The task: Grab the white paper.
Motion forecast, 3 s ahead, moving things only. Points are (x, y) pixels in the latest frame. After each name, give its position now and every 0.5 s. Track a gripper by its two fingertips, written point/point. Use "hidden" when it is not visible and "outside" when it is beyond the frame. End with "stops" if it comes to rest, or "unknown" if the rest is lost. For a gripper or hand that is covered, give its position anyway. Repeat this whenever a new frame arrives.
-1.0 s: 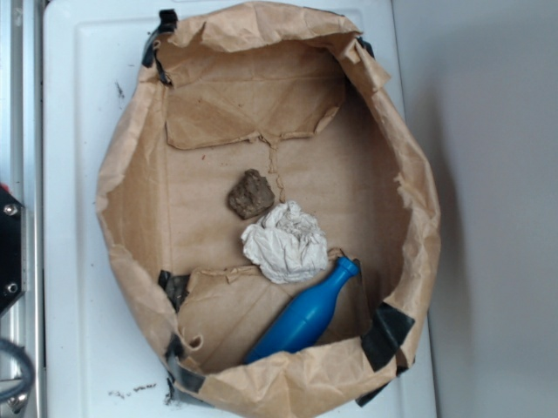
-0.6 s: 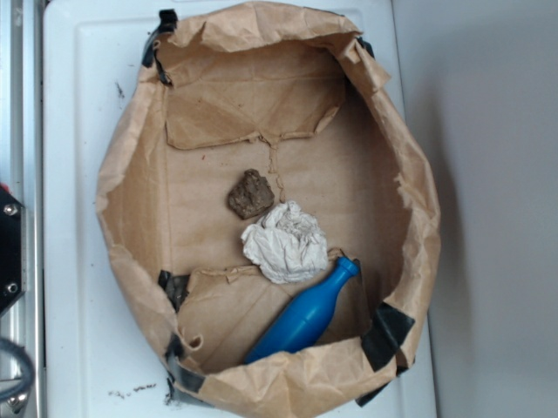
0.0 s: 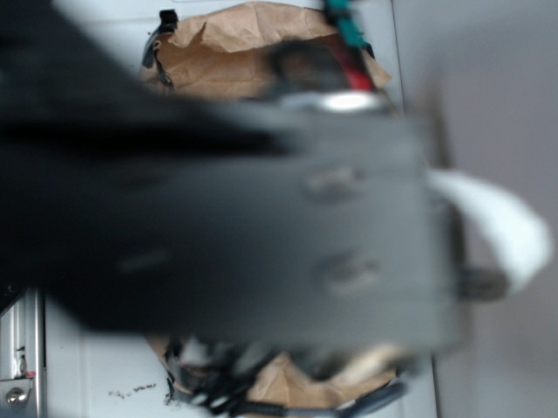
blue plastic bottle: hidden (298, 320) (298, 320) (303, 322) (296, 330) (289, 330) (279, 312)
black robot gripper: (283, 305)/(318, 213) (274, 287)/(307, 202) (270, 279)/(305, 205) (269, 277)/(304, 209) (278, 297)/(306, 237) (282, 275)/(307, 220) (286, 218)/(310, 165)

